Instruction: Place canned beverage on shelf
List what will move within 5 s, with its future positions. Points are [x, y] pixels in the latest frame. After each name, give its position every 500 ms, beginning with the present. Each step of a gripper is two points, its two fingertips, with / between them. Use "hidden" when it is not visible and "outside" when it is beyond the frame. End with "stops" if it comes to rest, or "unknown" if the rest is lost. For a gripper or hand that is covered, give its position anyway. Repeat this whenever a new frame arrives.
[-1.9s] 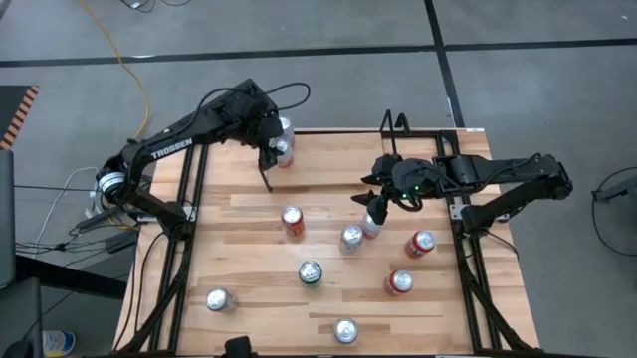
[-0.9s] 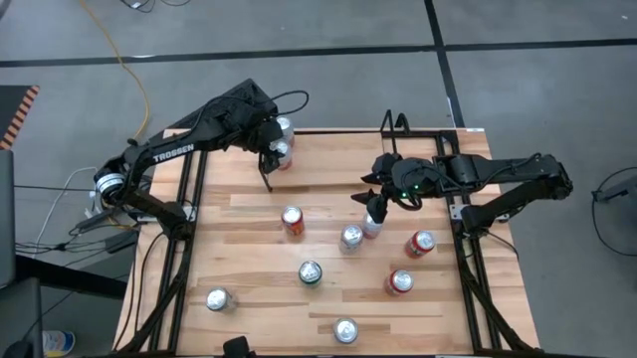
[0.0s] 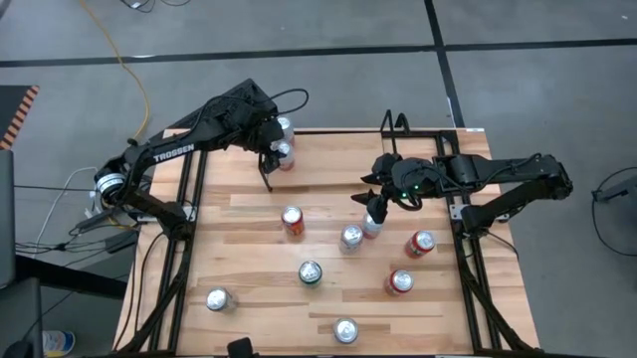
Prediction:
silver and red can: [371, 225] [371, 225] [371, 225] [371, 225] [371, 225] [373, 227] [373, 227] [371, 226] [368, 225] [358, 219] [348, 209]
robot's left gripper: [282, 139]/[286, 153] [280, 135]/[286, 154] [268, 129]/[277, 149] [281, 151]/[285, 168] [293, 202]/[290, 219] [296, 214]/[294, 232] [296, 224]/[293, 242] [290, 228]/[287, 246] [289, 228]/[285, 246] [285, 219]/[282, 237] [271, 190]/[273, 209]
robot's right gripper: [352, 195]/[361, 181] [352, 197]/[360, 182] [352, 197]/[360, 182] [352, 198]/[360, 183] [366, 213]/[373, 197] [377, 222]/[381, 204] [373, 229]/[374, 209] [373, 228]/[374, 207] [373, 231]/[373, 211] [367, 224]/[371, 209] [347, 206]/[355, 195]

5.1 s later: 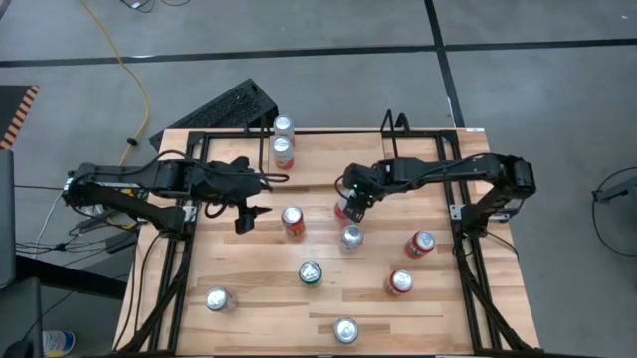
silver and red can: [345, 206] [327, 200] [314, 201] [313, 201] [313, 201] [314, 201] [314, 201] [314, 201] [314, 199] [313, 199] [308, 203]
robot's left gripper: [270, 189]/[272, 208] [268, 187]/[270, 206] [265, 185]/[268, 205] [266, 186]/[269, 205] [282, 180]/[284, 200] [311, 183]/[310, 201] [318, 185]/[317, 202] [318, 187]/[315, 204] [318, 191]/[315, 208] [317, 190]/[316, 208] [316, 181]/[311, 199]
robot's right gripper: [348, 204]/[356, 193] [327, 197]/[334, 184] [309, 199]/[316, 186] [304, 204]/[312, 185] [310, 192]/[317, 167] [331, 173]/[341, 146] [333, 186]/[343, 160] stops

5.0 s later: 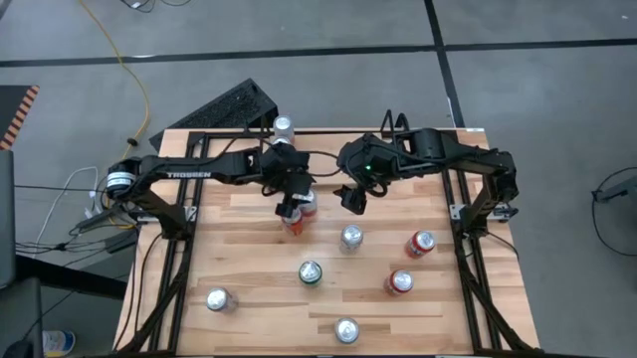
silver and red can: [308, 203] [307, 203] [307, 202] [308, 201] [309, 200] [310, 200] [310, 199] [308, 197] [300, 190] [292, 182] [285, 175]
robot's left gripper: [316, 181]/[311, 199] [313, 183]/[306, 200] [313, 188]/[305, 204] [311, 189]/[304, 204] [310, 184]/[303, 204] [310, 184]/[304, 205] [314, 181]/[309, 202] [314, 184]/[311, 205] [310, 187]/[310, 204] [298, 173]/[299, 191] [284, 160]/[286, 177]

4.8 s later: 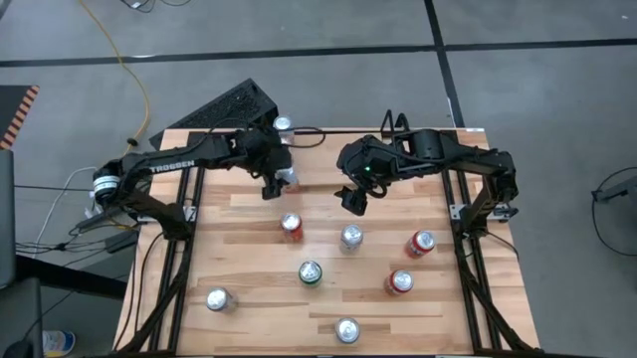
robot's left gripper: [288, 163]/[290, 180] [282, 158]/[284, 175] [283, 161]/[285, 178] [282, 159]/[284, 176] [283, 157]/[285, 175] [283, 155]/[285, 176] [281, 154]/[283, 175] [277, 152]/[279, 174] [265, 138]/[269, 163] [250, 143]/[251, 168] [279, 176]/[275, 203]
robot's right gripper: [336, 193]/[345, 166] [336, 191]/[346, 166] [336, 192]/[346, 166] [336, 192]/[346, 166] [336, 192]/[346, 166] [337, 192]/[347, 166] [338, 193]/[348, 166] [338, 193]/[347, 166] [350, 196]/[358, 169] [361, 230]/[370, 202] [369, 257]/[380, 229]

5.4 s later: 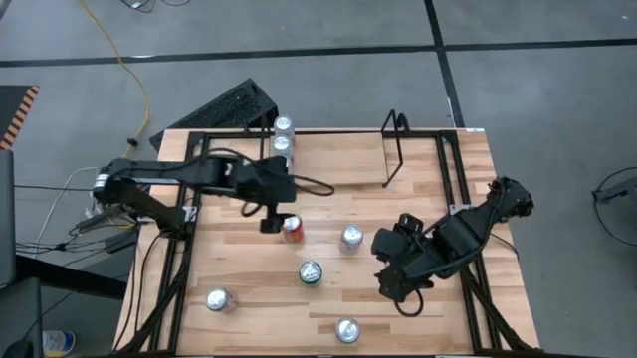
robot's left gripper: [298, 186]/[296, 212] [295, 189]/[300, 213] [286, 199]/[300, 219] [286, 210]/[302, 227] [289, 218]/[305, 235] [291, 227]/[301, 244] [281, 217]/[284, 235] [289, 217]/[294, 235] [293, 218]/[295, 241] [292, 214]/[294, 237] [286, 224]/[287, 246]
robot's right gripper: [377, 271]/[386, 242] [383, 281]/[391, 250] [384, 283]/[391, 252] [385, 284]/[392, 252] [386, 285]/[393, 254] [388, 287]/[393, 255] stops

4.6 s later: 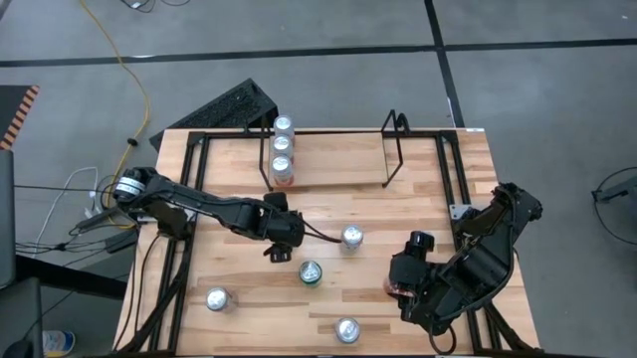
robot's left gripper: [291, 216]/[293, 238] [286, 226]/[287, 246] [278, 224]/[286, 241] [262, 217]/[274, 232] [279, 238]/[268, 256] [284, 246]/[265, 254] [284, 253]/[264, 252] [284, 254]/[263, 254] stops

